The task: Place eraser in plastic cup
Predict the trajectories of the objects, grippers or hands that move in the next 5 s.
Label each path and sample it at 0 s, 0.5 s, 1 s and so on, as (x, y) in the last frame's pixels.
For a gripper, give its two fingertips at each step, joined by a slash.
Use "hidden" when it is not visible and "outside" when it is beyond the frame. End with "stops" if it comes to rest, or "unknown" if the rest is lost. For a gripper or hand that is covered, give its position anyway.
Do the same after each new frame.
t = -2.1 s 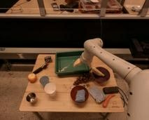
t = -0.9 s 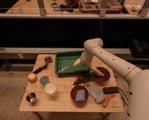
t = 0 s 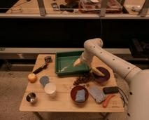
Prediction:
robot's right gripper: (88, 68)/(75, 67) (89, 66)/(75, 64) (98, 59)/(82, 55) (111, 65)/(95, 58) (114, 70)/(98, 61) (115, 70)/(98, 62) (120, 77)/(103, 68) (123, 84)/(107, 74) (124, 90)/(108, 79) (123, 92)/(108, 80) (122, 93)/(108, 81)

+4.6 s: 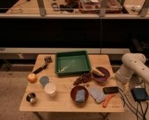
pale yellow banana: (98, 72) (98, 72) (98, 72) (98, 72) (98, 72) (98, 72) (98, 72) (98, 75) (100, 79) stops
robot's right gripper: (123, 92)/(108, 81) (122, 93)/(108, 81) (119, 91)/(106, 79) (117, 92)/(105, 80) (120, 93)/(108, 80) (120, 93)/(107, 80) (120, 93)/(108, 80) (119, 93)/(108, 80) stops

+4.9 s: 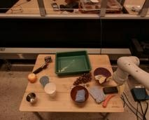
robot's right gripper: (119, 94)/(107, 81) (120, 94)/(108, 81) (120, 95)/(108, 82) (120, 96)/(108, 83) (119, 95)/(108, 82) (119, 94)/(108, 82) (118, 95)/(108, 83) (118, 96)/(108, 83) (116, 94)/(109, 85) (114, 90)/(112, 88) (116, 89)/(115, 88)

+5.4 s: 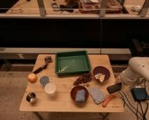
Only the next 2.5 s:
black eraser: (115, 88) (114, 85) (107, 85) (99, 89) (98, 92) (98, 91)
robot's right gripper: (118, 86)/(118, 85) (118, 82)/(117, 81) (111, 80)/(110, 79) (101, 83)/(100, 82) (99, 84)/(98, 84) (98, 82)/(97, 82)

